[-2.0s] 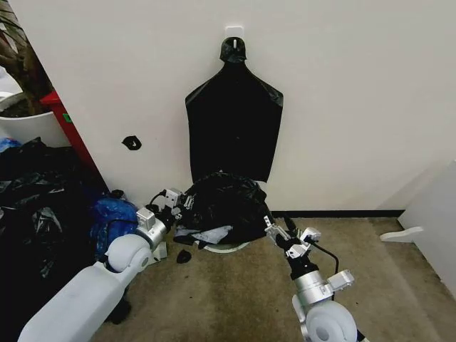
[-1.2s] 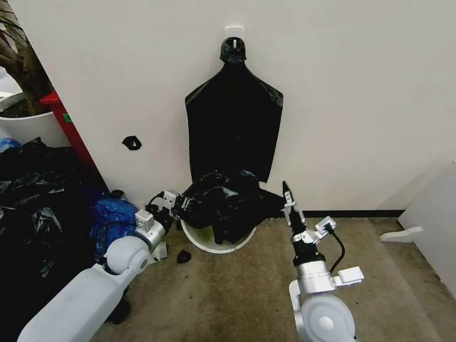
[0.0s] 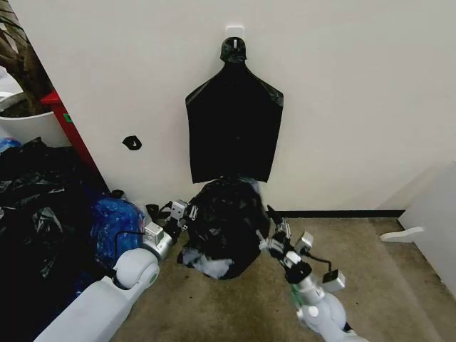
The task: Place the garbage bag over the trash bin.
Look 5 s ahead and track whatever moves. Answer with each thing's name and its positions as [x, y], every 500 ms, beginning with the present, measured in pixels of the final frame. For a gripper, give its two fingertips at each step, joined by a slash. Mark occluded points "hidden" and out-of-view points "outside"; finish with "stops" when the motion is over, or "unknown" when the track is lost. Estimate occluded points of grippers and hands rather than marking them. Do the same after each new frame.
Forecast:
black garbage bag: [224, 228] [217, 238] [207, 239] [211, 243] [213, 246] [216, 244] [221, 241] [227, 237] [228, 231] [229, 224] [232, 212]
robot's left gripper: [200, 196]/[200, 196] [194, 194]/[194, 194] [184, 197]/[184, 197] [191, 190]/[191, 190] [200, 188]/[200, 188] [201, 188]/[201, 189] [201, 190]/[201, 190] [202, 193]/[203, 193] [203, 187]/[203, 187] [197, 184]/[198, 184] [195, 183]/[196, 183]
robot's right gripper: [266, 207]/[254, 220] [254, 234]/[247, 267] [261, 224]/[257, 256] [257, 210]/[230, 230] [251, 215]/[228, 218] [239, 220]/[228, 223] [240, 216]/[240, 216] [266, 194]/[266, 194] [278, 198]/[278, 198] [286, 194]/[284, 194] [258, 212]/[237, 222]

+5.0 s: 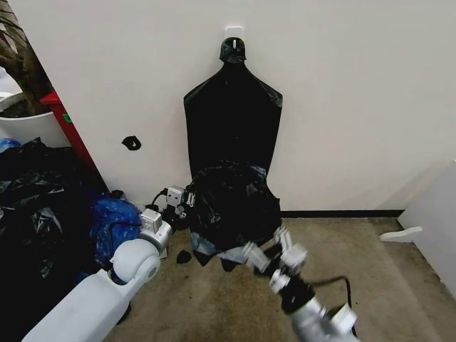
black garbage bag: [232, 212] [233, 216] [234, 218] [233, 218] [235, 217] [239, 215] [242, 209] [235, 203] [233, 209] [235, 213] [237, 213]
white trash bin: hidden hidden hidden [229, 207] [234, 208] [239, 210] [243, 210] [236, 204] [231, 203] [233, 207] [235, 208]
robot's left gripper: [195, 183]/[196, 183] [197, 183]/[197, 183] [198, 184]/[198, 184] [197, 183]/[197, 183] [198, 188]/[198, 188] [205, 186]/[205, 186] [207, 187]/[207, 187] [200, 186]/[201, 186] [197, 185]/[197, 185] [203, 183]/[203, 184] [207, 184]/[208, 184]
robot's right gripper: [258, 212]/[237, 222] [242, 255]/[219, 288] [234, 253]/[225, 268] [230, 267]/[230, 268] [245, 261]/[245, 261] [228, 274]/[228, 274] [248, 254]/[248, 254] [276, 234]/[276, 234] [276, 253]/[269, 268] [316, 190]/[291, 212] [282, 190]/[263, 195]

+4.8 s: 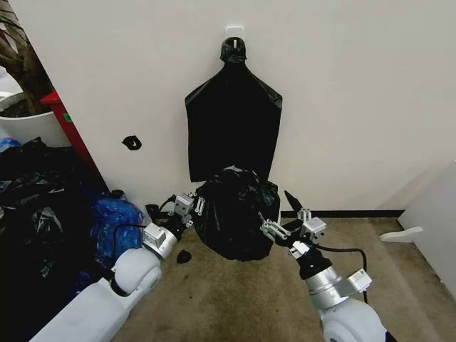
robot's right gripper: [285, 192]/[260, 200] [280, 196]/[268, 199] [275, 197]/[274, 198] [286, 187]/[286, 187] [293, 191]/[293, 191] [293, 178]/[289, 177] [286, 187]/[275, 186] [283, 187]/[281, 187] [287, 189]/[287, 189] [285, 198]/[285, 198] [311, 188]/[304, 189]

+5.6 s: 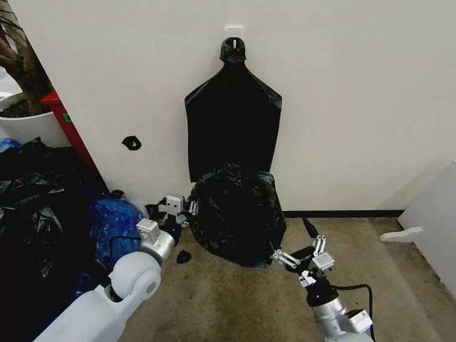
black garbage bag: [237, 215] [240, 221] [241, 223] [241, 224] [243, 219] [243, 216] [243, 215] [243, 214] [244, 214] stops
robot's left gripper: [198, 191]/[199, 191] [200, 196]/[201, 196] [201, 198]/[202, 198] [202, 198]/[202, 198] [201, 195]/[201, 195] [203, 194]/[204, 194] [202, 192]/[203, 192] [198, 203]/[198, 203] [199, 209]/[200, 209] [201, 208]/[201, 208] [203, 208]/[204, 208]
robot's right gripper: [300, 216]/[271, 226] [294, 232]/[262, 245] [300, 232]/[274, 240] [288, 235]/[280, 238] [289, 229]/[289, 229] [292, 232]/[292, 232] [317, 218]/[306, 223] [311, 213]/[295, 213] [296, 218]/[281, 219] [297, 220]/[291, 221] [299, 228]/[299, 228]

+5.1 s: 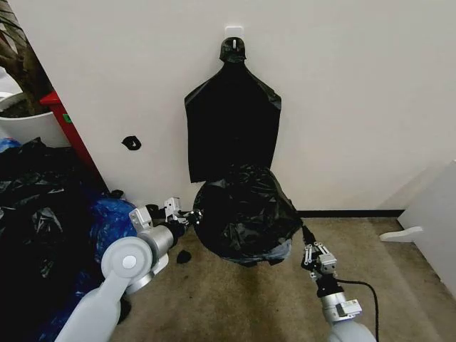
black garbage bag: [247, 216] [261, 223] [275, 230] [287, 238] [288, 247] [290, 257] [291, 263] [292, 262] [292, 261] [288, 261] [286, 254]
white trash bin: hidden hidden hidden [283, 236] [283, 242] [283, 249] [284, 253] [284, 253] [285, 253] [282, 252] [280, 249]
robot's left gripper: [205, 208]/[205, 208] [205, 209]/[205, 208] [226, 198]/[226, 198] [249, 213]/[249, 213] [255, 226]/[255, 226] [254, 230]/[255, 230] [253, 229]/[253, 229] [254, 228]/[254, 228] [254, 228]/[255, 228] [251, 228]/[252, 228] [250, 224]/[250, 224]
robot's right gripper: [303, 228]/[303, 228] [360, 193]/[347, 190] [271, 211]/[270, 211] [281, 234]/[281, 234] [284, 231]/[284, 231] [298, 226]/[298, 226] [269, 237]/[269, 237] [271, 258]/[271, 258] [292, 233]/[292, 233] [272, 235]/[272, 235] [256, 262]/[256, 262]

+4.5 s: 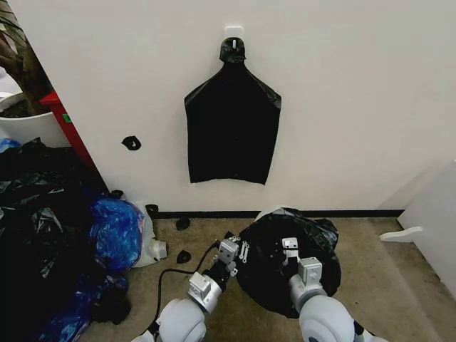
black garbage bag: [288, 261] [286, 254] [288, 256] [289, 256] [287, 253] [286, 251] [277, 243] [263, 231] [256, 220] [243, 214] [238, 210]
white trash bin: [282, 252] [280, 249] [281, 250] [282, 249] [280, 247] [279, 245] hidden hidden hidden [240, 217] [242, 216]
robot's left gripper: [251, 228]/[252, 228] [250, 224]/[250, 224] [252, 226]/[253, 226] [250, 224]/[251, 224] [248, 222]/[248, 223] [249, 223]/[249, 223] [241, 217]/[241, 217] [229, 211]/[230, 211] [224, 223]/[225, 222] [200, 218]/[200, 218] [200, 215]/[201, 215]
robot's right gripper: [272, 235]/[272, 235] [256, 262]/[256, 262] [274, 252]/[274, 252] [273, 229]/[273, 229] [267, 249]/[267, 249] [285, 247]/[284, 247] [269, 231]/[258, 235] [274, 222]/[243, 231] [306, 203]/[264, 211] [304, 226]/[269, 229] [305, 228]/[274, 236]

